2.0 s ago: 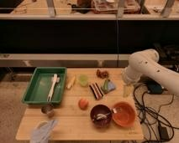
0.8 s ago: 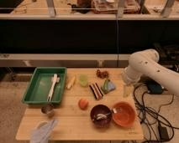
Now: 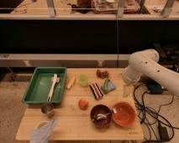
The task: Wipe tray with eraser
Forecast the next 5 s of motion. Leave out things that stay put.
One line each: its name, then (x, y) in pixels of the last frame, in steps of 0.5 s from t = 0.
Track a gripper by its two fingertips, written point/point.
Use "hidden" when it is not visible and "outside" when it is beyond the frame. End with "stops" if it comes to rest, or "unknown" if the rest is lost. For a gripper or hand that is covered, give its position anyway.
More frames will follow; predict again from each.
striped eraser: (96, 91) (96, 91) (96, 91) (96, 91) (96, 91) (96, 91) (96, 91) (96, 91) (96, 91) (95, 91) (92, 91)
robot's right gripper: (124, 94)/(119, 76) (124, 94)/(119, 76) (124, 94)/(118, 76) (111, 96)/(104, 78) (91, 99)/(85, 81) (92, 99)/(86, 82) (101, 96)/(98, 80) (100, 95)/(99, 81) (98, 97)/(99, 82) (95, 95)/(96, 85) (94, 92)/(94, 90)

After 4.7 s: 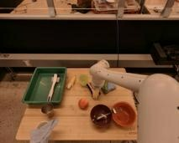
striped eraser: (94, 91) (91, 91) (87, 90) (86, 89) (86, 89) (85, 89) (85, 89) (85, 88) (84, 88) (76, 86) (62, 84)
robot's right gripper: (94, 93)/(94, 87) (94, 91)/(94, 90) (99, 89)/(99, 88) (100, 88)/(99, 84) (94, 95)/(92, 82) (91, 95)/(90, 80) (89, 94)/(88, 79) (88, 93)/(88, 82) (88, 89)/(88, 86) (82, 83)/(82, 82) (67, 78)/(67, 78)

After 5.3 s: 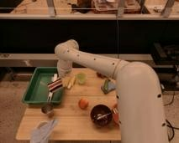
striped eraser: (56, 85) (56, 85) (51, 85) (42, 86) (39, 89) (41, 89) (48, 88) (44, 82) (36, 84) (38, 90) (46, 90)
green tray: (45, 86) (45, 86) (45, 86) (45, 86) (45, 86) (45, 86) (45, 86) (45, 86) (43, 86) stops
robot's right gripper: (61, 80)/(61, 79) (61, 80)/(61, 79) (58, 80)/(57, 79) (44, 81)/(43, 81) (42, 84)/(41, 83) (44, 86)/(44, 86) (51, 83)/(51, 82) (49, 77)/(48, 76) (37, 79)/(36, 78) (40, 85)/(40, 84) (51, 86)/(51, 85)

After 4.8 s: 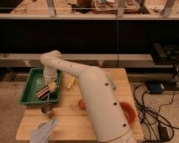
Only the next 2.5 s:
striped eraser: (44, 92) (50, 87) (41, 87) (37, 88) (42, 91) (45, 92)
robot's right gripper: (47, 87)/(46, 86) (53, 82)/(53, 81) (45, 80)/(45, 80) (37, 83)/(37, 82) (43, 86)/(43, 86) (50, 85)/(50, 84)

